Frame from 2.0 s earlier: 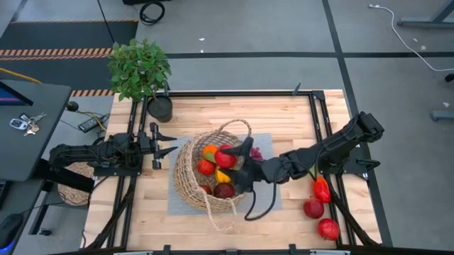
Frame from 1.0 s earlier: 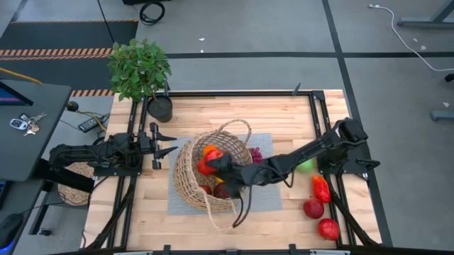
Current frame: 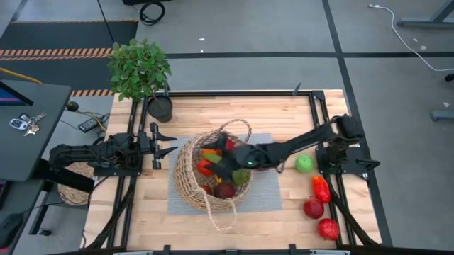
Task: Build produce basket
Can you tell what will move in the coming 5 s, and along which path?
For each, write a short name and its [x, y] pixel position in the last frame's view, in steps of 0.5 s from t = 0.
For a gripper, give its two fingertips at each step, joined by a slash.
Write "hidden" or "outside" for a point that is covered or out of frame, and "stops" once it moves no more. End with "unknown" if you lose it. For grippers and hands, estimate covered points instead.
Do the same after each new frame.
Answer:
robot's right gripper: [203, 164]/[201, 146] [227, 166]/[227, 144] [264, 177]/[267, 158] [285, 172]/[293, 155] [295, 165]/[305, 150] [296, 162]/[306, 149] [300, 171]/[309, 157] [309, 173]/[316, 158] [301, 171]/[306, 157] [290, 171]/[295, 155] [284, 164]/[288, 148]

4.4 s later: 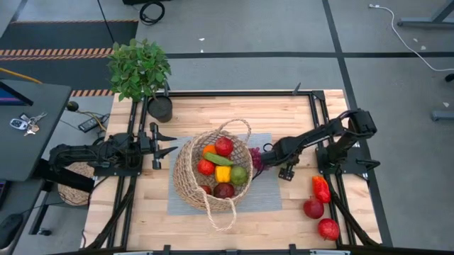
green apple: hidden hidden hidden [286, 158] [285, 158] [270, 157] [254, 156] [240, 155] [232, 156] [224, 156] [220, 155]
robot's right gripper: [290, 171]/[295, 155] [287, 166]/[292, 149] [274, 158]/[279, 141] [276, 161]/[282, 145] [275, 160]/[280, 146] [257, 154]/[262, 137] [246, 157]/[249, 136] [230, 166]/[233, 146] [216, 170]/[215, 158] [216, 167]/[214, 159] [212, 170]/[210, 154]

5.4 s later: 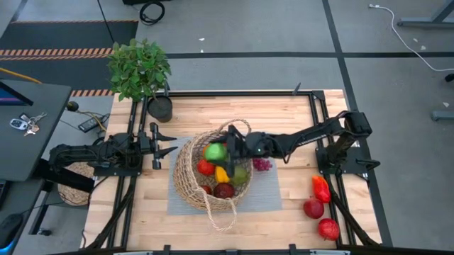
green apple: [216, 154] [216, 171] [215, 182] [210, 180] [206, 179] stops
dark red apple: [314, 208] [314, 208] [314, 208] [314, 208] [314, 208] [314, 208] [314, 208] [313, 208] [311, 208] [305, 204] [293, 196]
robot's right gripper: [207, 161]/[209, 143] [209, 163]/[210, 145] [211, 166]/[211, 145] [244, 199]/[238, 178] [280, 198]/[283, 181] [298, 205]/[310, 191] [310, 212]/[327, 203] [308, 213]/[325, 203] [303, 211]/[319, 202] [303, 208]/[317, 199] [298, 203]/[310, 192]

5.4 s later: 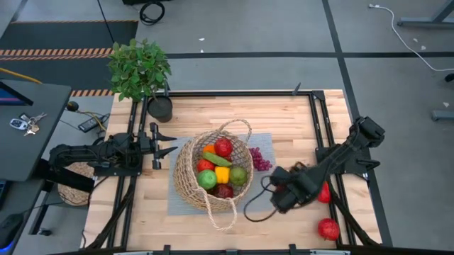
dark red apple: [283, 190] [257, 174] [239, 165] [231, 166] [224, 166] [220, 161] [218, 161] [216, 162] [214, 162] [211, 162] [210, 161]
robot's right gripper: [278, 192]/[289, 178] [254, 178]/[260, 160] [232, 173]/[233, 152] [227, 169]/[228, 148] [220, 183]/[218, 161] [219, 172]/[213, 159] [221, 164]/[211, 159] [217, 173]/[210, 161] [210, 177]/[209, 158] [208, 172]/[212, 155] [205, 172]/[208, 153]

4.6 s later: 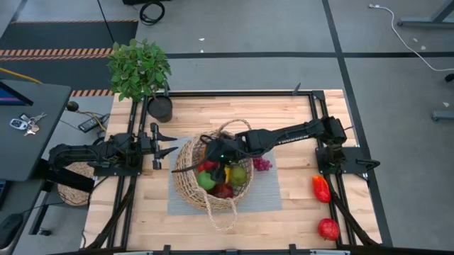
red-yellow mango: [321, 189] [321, 189] [321, 189] [321, 189] [321, 189] [321, 189] [321, 189] [320, 190] [306, 192] [275, 193] [256, 189]
robot's right gripper: [207, 172]/[211, 155] [206, 171]/[208, 151] [252, 195]/[250, 174] [274, 199]/[277, 179] [292, 186]/[301, 171] [310, 192]/[323, 179] [313, 193]/[327, 183] [311, 193]/[325, 184] [303, 196]/[312, 188] [267, 193]/[270, 180] [252, 199]/[249, 182]

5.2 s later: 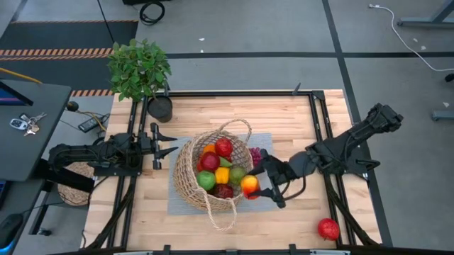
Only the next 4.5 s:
red-yellow mango: [250, 187] [244, 173] [237, 158] [227, 155] [217, 156] [214, 159] [210, 154] [209, 151] [205, 167] [204, 172]
robot's right gripper: [248, 195]/[244, 178] [239, 175]/[236, 158] [236, 162]/[233, 147] [224, 159]/[220, 152] [215, 161]/[211, 155] [212, 167]/[209, 156] [206, 161]/[206, 146] [206, 155]/[208, 143] [207, 162]/[209, 146] [217, 179]/[210, 160]

